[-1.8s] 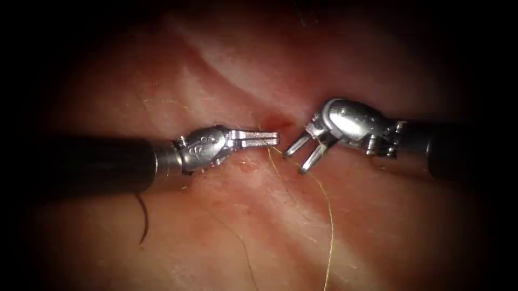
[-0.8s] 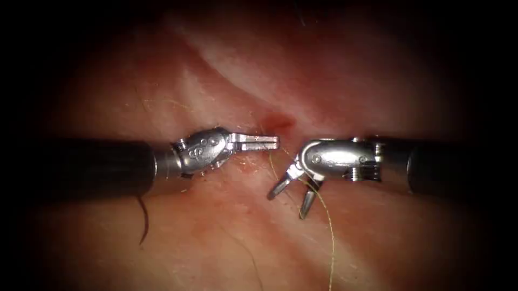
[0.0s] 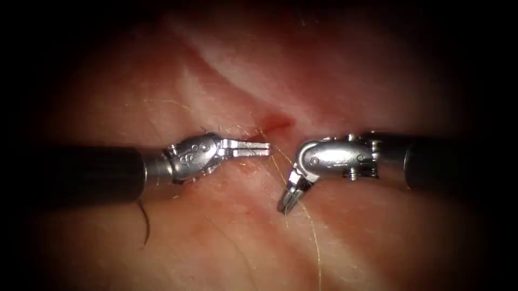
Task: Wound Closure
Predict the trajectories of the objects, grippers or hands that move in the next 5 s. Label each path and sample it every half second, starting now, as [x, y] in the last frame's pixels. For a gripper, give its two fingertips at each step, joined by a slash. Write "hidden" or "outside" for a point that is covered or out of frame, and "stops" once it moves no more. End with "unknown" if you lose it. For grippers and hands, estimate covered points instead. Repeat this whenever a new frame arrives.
yellow suture thread: [277, 210] [267, 190] [268, 195] [266, 198] [267, 198] [264, 192] [268, 188] [271, 187] [268, 187] [259, 191] [247, 203]
curved suture needle: [146, 222] [159, 264] [157, 277] hidden hidden hidden hidden hidden hidden hidden hidden
left gripper: [270, 146]/[270, 153] [272, 203]/[271, 210] [283, 247]/[282, 255] [289, 285]/[288, 290] outside outside outside outside outside [234, 232]/[234, 242] [237, 169]/[238, 178]
right gripper: [279, 210]/[285, 213] [279, 171]/[284, 175] [265, 143]/[269, 146] [253, 119]/[257, 122] [242, 99]/[246, 103] [234, 90]/[238, 95] [236, 85]/[240, 90] [238, 84]/[241, 89] [241, 83]/[244, 92] [316, 63]/[323, 92] [276, 88]/[283, 123]

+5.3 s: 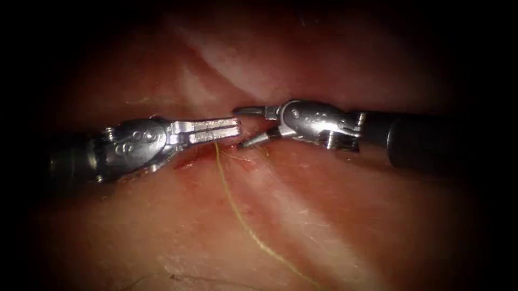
yellow suture thread: [239, 210] [258, 209] [277, 207] [295, 206] [294, 206] [293, 206] [293, 206] [293, 206] [291, 206] [288, 206] [282, 202]
left gripper: [239, 121]/[240, 131] [248, 121]/[250, 130] [258, 120]/[259, 129] [268, 120]/[268, 128] [280, 141]/[280, 149] [292, 163]/[292, 170] [303, 166]/[302, 173] [302, 165]/[301, 173] [297, 168]/[296, 175] [294, 169]/[294, 176] [280, 167]/[279, 173]
right gripper: [233, 111]/[239, 146] [241, 114]/[246, 144] [250, 117]/[254, 143] [258, 120]/[261, 141] [261, 112]/[262, 134] [263, 105]/[263, 127] [270, 96]/[267, 113] [260, 100]/[259, 104] [258, 102]/[257, 106] [240, 101]/[240, 105] [248, 105]/[248, 109]

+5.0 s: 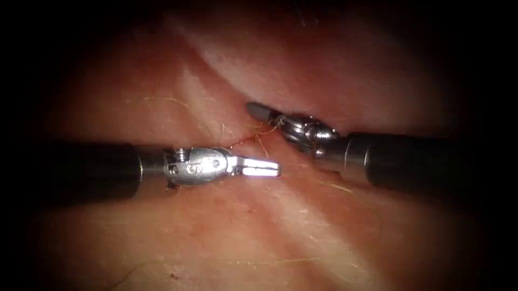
yellow suture thread: [282, 202] [276, 184] [271, 166] [255, 141] [249, 141] [249, 143] [249, 144] stops
left gripper: [280, 167]/[279, 173] [263, 116]/[263, 123] [247, 65]/[247, 73] [235, 7]/[235, 14] [231, 2]/[231, 8] [232, 2]/[232, 8] [232, 2]/[232, 8] [232, 2]/[232, 8] [231, 5]/[231, 12] [232, 7]/[232, 14] [230, 1]/[230, 6]
right gripper: [248, 105]/[248, 109] [248, 122]/[248, 126] [249, 139]/[248, 144] [257, 163]/[257, 168] [266, 179]/[265, 185] [278, 189]/[279, 208] [290, 199]/[292, 232] [299, 201]/[301, 245] [293, 188]/[290, 223] [270, 212]/[270, 219] [281, 231]/[282, 237]

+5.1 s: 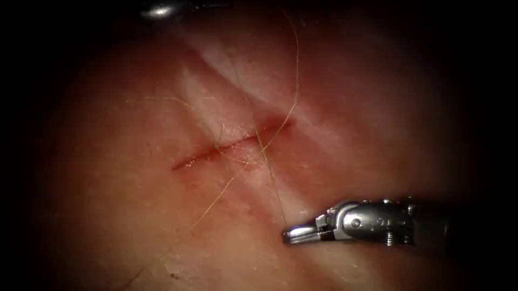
yellow suture thread: [248, 147] [247, 147] [244, 143] [245, 141] [253, 141] [261, 143] [267, 145] [271, 145] [270, 146] [273, 147] [275, 147]
right gripper: [283, 234]/[285, 241] [284, 235]/[286, 241] [346, 222]/[348, 262] [386, 162]/[383, 206] [331, 103]/[324, 138] [281, 86]/[272, 119] [258, 87]/[250, 119] [241, 90]/[233, 122] [256, 94]/[248, 125] [240, 87]/[232, 119] [222, 98]/[214, 123]

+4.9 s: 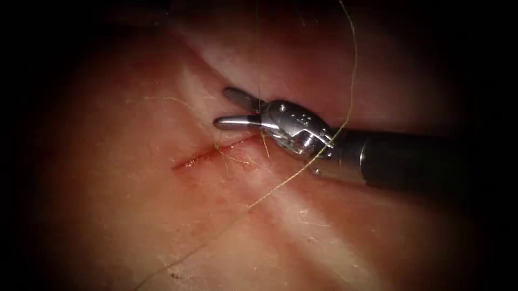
yellow suture thread: [275, 147] [275, 147] [267, 150] [243, 150] [219, 150] [191, 154] [236, 154] stops
left gripper: outside outside outside outside outside outside outside [197, 26]/[210, 96] [303, 106]/[299, 176] [335, 154]/[323, 201] [339, 167]/[325, 202]
right gripper: [223, 91]/[214, 122] [218, 123]/[217, 129] [232, 108]/[231, 143] [287, 119]/[286, 153] [341, 129]/[342, 163] [355, 134]/[355, 167] [354, 138]/[354, 170] [359, 141]/[360, 174] [367, 148]/[368, 181] stops

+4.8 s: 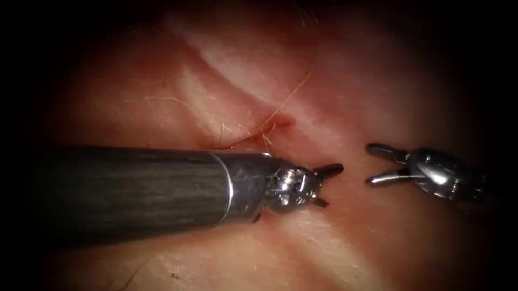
left gripper: [342, 167]/[328, 205] [335, 167]/[321, 196] [335, 172]/[321, 199] [332, 175]/[324, 189] [319, 153]/[317, 160] [294, 95]/[293, 102] [287, 83]/[286, 91] [289, 85]/[287, 92] [291, 85]/[290, 93] [296, 89]/[295, 97] [297, 92]/[296, 100]
right gripper: [366, 148]/[367, 181] [363, 149]/[363, 183] [361, 150]/[361, 184] [360, 150]/[360, 184] [344, 145]/[343, 179] [304, 130]/[303, 165] [275, 114]/[271, 147] [245, 92]/[237, 127] [233, 91]/[224, 125] [225, 106]/[221, 121] [224, 115]/[222, 119]

